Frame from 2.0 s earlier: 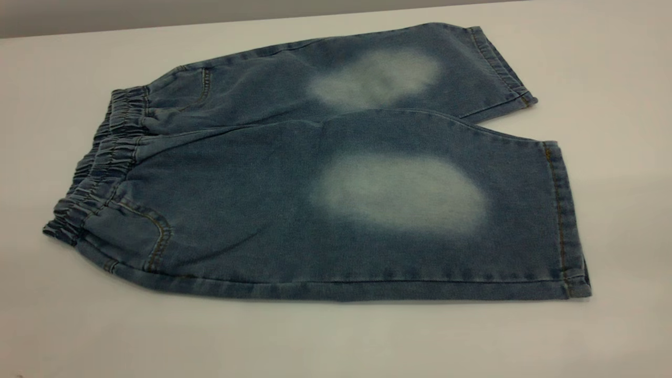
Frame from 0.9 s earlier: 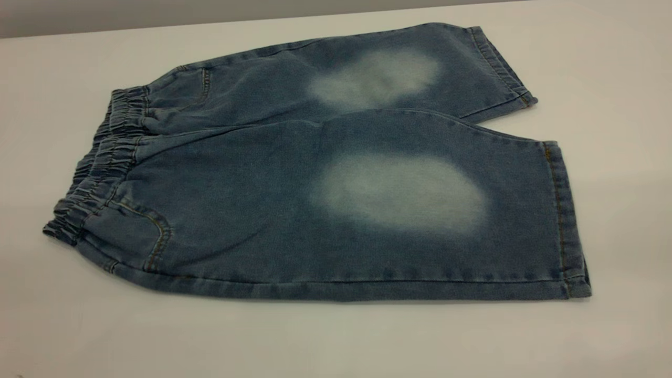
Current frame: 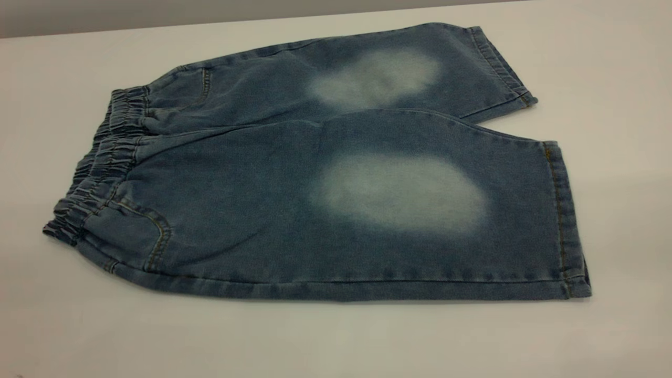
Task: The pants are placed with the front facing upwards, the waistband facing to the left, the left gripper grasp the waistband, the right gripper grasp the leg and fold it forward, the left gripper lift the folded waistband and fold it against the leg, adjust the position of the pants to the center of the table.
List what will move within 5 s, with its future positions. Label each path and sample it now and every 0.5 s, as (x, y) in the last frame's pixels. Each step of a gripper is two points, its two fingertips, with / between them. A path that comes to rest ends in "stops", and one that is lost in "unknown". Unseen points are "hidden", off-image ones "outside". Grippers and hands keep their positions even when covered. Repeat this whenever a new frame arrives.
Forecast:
robot's left gripper: outside outside outside outside outside outside outside outside outside outside outside/(21, 188)
robot's right gripper: outside outside outside outside outside outside outside outside (664, 61)/outside (603, 48)/(641, 64) (605, 42)/(643, 58)

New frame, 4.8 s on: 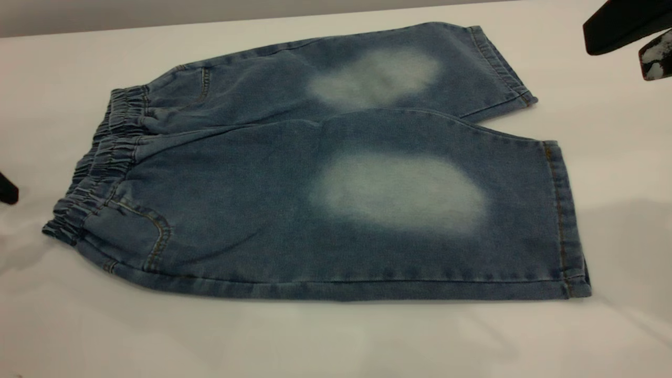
robot's left gripper: outside/(16, 210) (1, 232)/(37, 202) (27, 235)/(59, 207) (53, 244)/(81, 213) (56, 244)/(83, 213) (46, 254)/(75, 224) (49, 246)/(78, 216) (74, 263)/(99, 230) (72, 250)/(80, 242) (55, 224)/(61, 218) (63, 163)/(69, 157)
robot's right gripper: (603, 45)/(641, 62) (605, 40)/(643, 55) (606, 39)/(644, 53) (606, 40)/(644, 53) (606, 40)/(644, 53) (606, 40)/(644, 54) (606, 40)/(644, 54) (606, 41)/(644, 55) (604, 46)/(642, 59) (605, 45)/(642, 58) (598, 80)/(634, 96)

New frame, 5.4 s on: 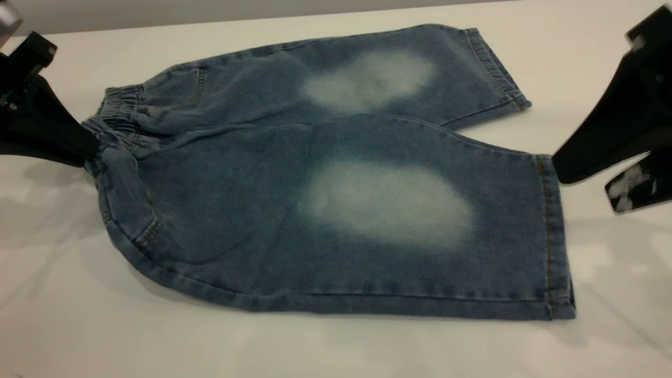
blue denim pants: (332, 176) (334, 171) (334, 171) (334, 171) (333, 171) (333, 170) (335, 172) (333, 182) (325, 178) (319, 146) (314, 115)
robot's left gripper: (97, 166)/(103, 161) (82, 125)/(88, 119) (84, 124)/(90, 118) (85, 124)/(91, 119) (85, 124)/(91, 119) (86, 125)/(91, 119) (86, 131)/(92, 125) (87, 161)/(94, 155) (73, 128)/(80, 123) (63, 81)/(70, 74) (66, 43)/(72, 35)
robot's right gripper: (575, 179)/(611, 197) (546, 264)/(582, 285) (538, 327)/(575, 349) (530, 322)/(566, 341) (525, 304)/(559, 323) (546, 297)/(552, 300) (554, 277)/(555, 277) (567, 257)/(568, 257) (590, 197)/(591, 198) (562, 32)/(564, 33) outside

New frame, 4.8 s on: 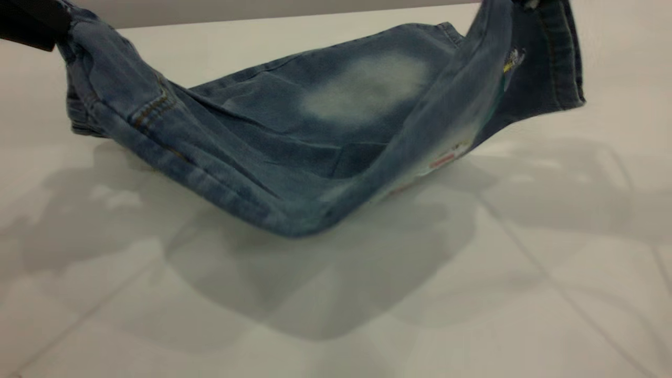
blue denim pants: (319, 118) (303, 108) (287, 94) (270, 92) (267, 91) (263, 96) (256, 104) (253, 110) stops
robot's left gripper: (66, 45)/(73, 37) (54, 43)/(61, 36) (21, 43)/(29, 36) outside/(6, 53) (16, 76)/(22, 70) (36, 107)/(42, 100) (28, 83)/(34, 77) (12, 93)/(50, 67) outside outside outside/(19, 106)
robot's right gripper: outside outside outside (441, 15)/(442, 16) (445, 12)/(446, 13) (435, 19)/(436, 19) (434, 16)/(439, 19) (408, 5)/(434, 27) (391, 11)/(414, 40) stops

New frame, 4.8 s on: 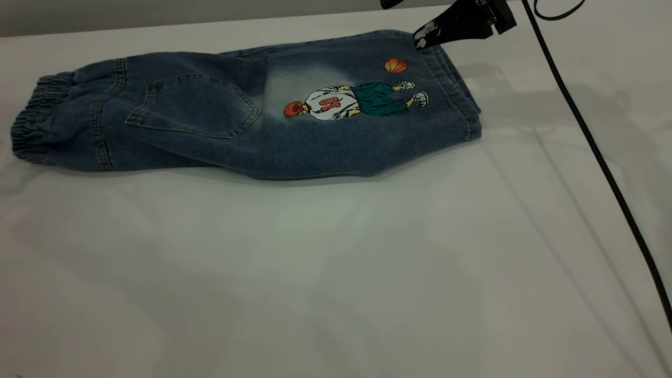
blue denim pants: (255, 110) (255, 110) (255, 110) (256, 110) (256, 110) (264, 108) (267, 108) (268, 108) (266, 109) (272, 106) (279, 103)
robot's left gripper: outside outside/(21, 114) (6, 155)/(28, 122) (24, 166)/(43, 133) (27, 158)/(44, 126) (46, 169)/(63, 136) (60, 165)/(63, 161) (38, 117)/(41, 113) (13, 57)/(16, 52) (60, 17)/(64, 13) outside
robot's right gripper: (391, 11)/(414, 39) (394, 19)/(418, 44) (395, 19)/(419, 45) (395, 19)/(419, 45) (395, 19)/(419, 45) (395, 19)/(419, 45) (395, 20)/(419, 45) (360, 29)/(385, 54) (268, 46)/(299, 64) (225, 68)/(254, 88) (168, 113)/(202, 130)

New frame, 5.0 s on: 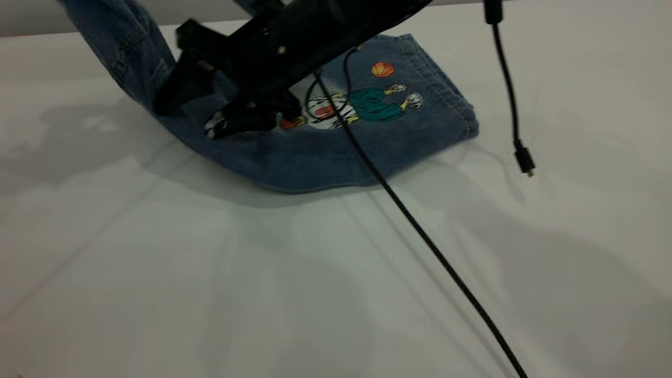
blue denim pants: (279, 103) (257, 126) (262, 127) (267, 128) (274, 128) (280, 128) (294, 134) (302, 139) stops
robot's left gripper: outside outside outside outside outside outside (321, 1)/outside (362, 92)/(367, 90) (365, 80)/(398, 68) outside outside
robot's right gripper: (162, 117)/(197, 133) (138, 133)/(175, 147) (248, 100)/(276, 115) (271, 111)/(299, 122) (273, 116)/(301, 128) (345, 30)/(368, 50) outside outside outside outside outside

